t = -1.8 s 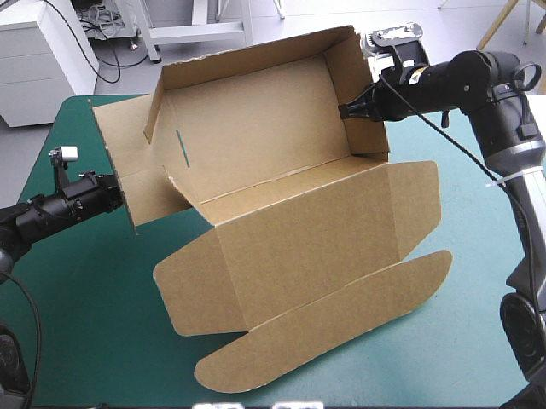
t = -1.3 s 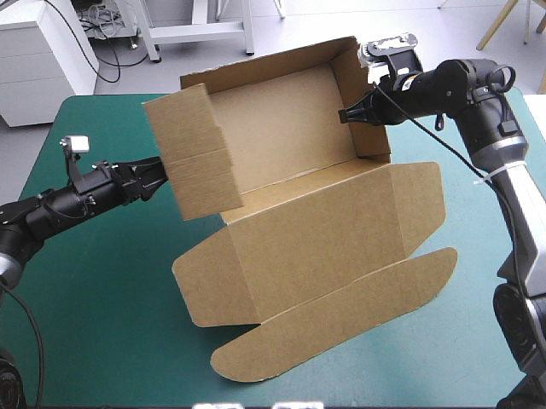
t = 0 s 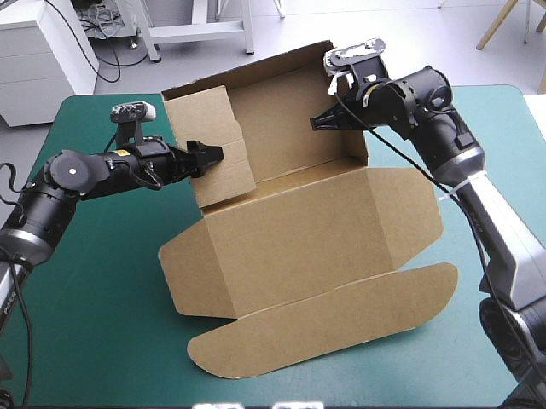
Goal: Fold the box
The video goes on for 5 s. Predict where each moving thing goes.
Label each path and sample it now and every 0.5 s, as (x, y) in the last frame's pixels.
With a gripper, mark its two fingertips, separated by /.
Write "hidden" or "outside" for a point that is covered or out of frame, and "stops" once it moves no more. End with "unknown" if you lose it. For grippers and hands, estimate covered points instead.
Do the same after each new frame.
brown cardboard box: (300, 216) (290, 210) (294, 210) (299, 225) (303, 247) (306, 270) (293, 283) stops
left gripper: (222, 151)/(222, 157) (214, 138)/(215, 144) (205, 145)/(198, 150) (209, 158)/(198, 161) (220, 171)/(209, 173) (230, 185)/(220, 185) (229, 196)/(219, 196) (227, 194)/(218, 194) (206, 157)/(193, 157) (184, 120)/(167, 120) (159, 91)/(138, 91)
right gripper: (337, 121)/(345, 119) (331, 122)/(339, 121) (333, 121)/(340, 119) (339, 134)/(347, 132) (347, 154)/(355, 153) (355, 175)/(363, 174) (355, 195)/(363, 195) (355, 194)/(364, 194) (363, 180)/(379, 178) (370, 166)/(394, 163) (375, 154)/(406, 150)

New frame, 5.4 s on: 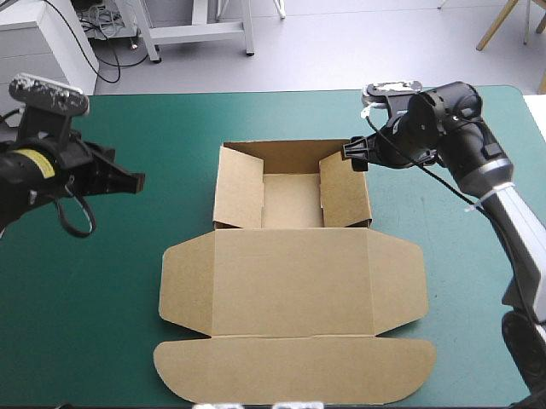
brown cardboard box: (293, 280) (293, 280) (293, 280) (311, 265) (375, 234) (471, 213) (490, 227) stops
left gripper: (109, 153)/(85, 152) (88, 233)/(84, 232) (84, 250)/(80, 248) (84, 250)/(80, 248) (84, 250)/(80, 248) (79, 248)/(76, 246) (70, 245)/(67, 243) (66, 243)/(62, 242) (61, 239)/(58, 238) (77, 268)/(73, 266) (90, 289)/(85, 286)
right gripper: (357, 169)/(390, 167) (340, 196)/(374, 191) (337, 202)/(373, 199) (354, 180)/(373, 178) (435, 155)/(443, 155) (544, 147)/(544, 148) outside outside (470, 131)/(496, 133) (447, 175)/(459, 174) (441, 220)/(447, 218)

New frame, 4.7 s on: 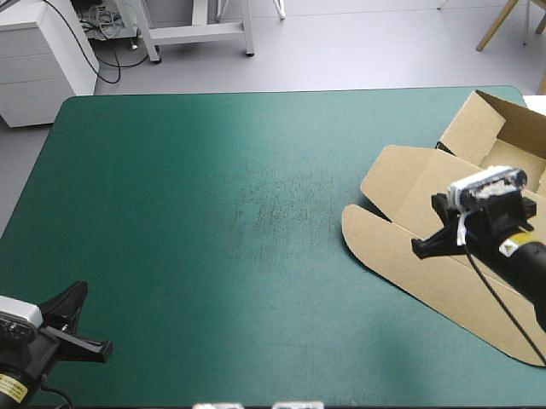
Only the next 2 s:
left gripper: (86, 284)/(81, 281) (92, 292)/(87, 289) (98, 300)/(92, 297) (102, 306)/(96, 303) (102, 306)/(96, 303)
right gripper: (435, 197)/(441, 194) (444, 233)/(451, 230) (454, 269)/(460, 266) (460, 295)/(467, 293) (458, 291)/(465, 289)

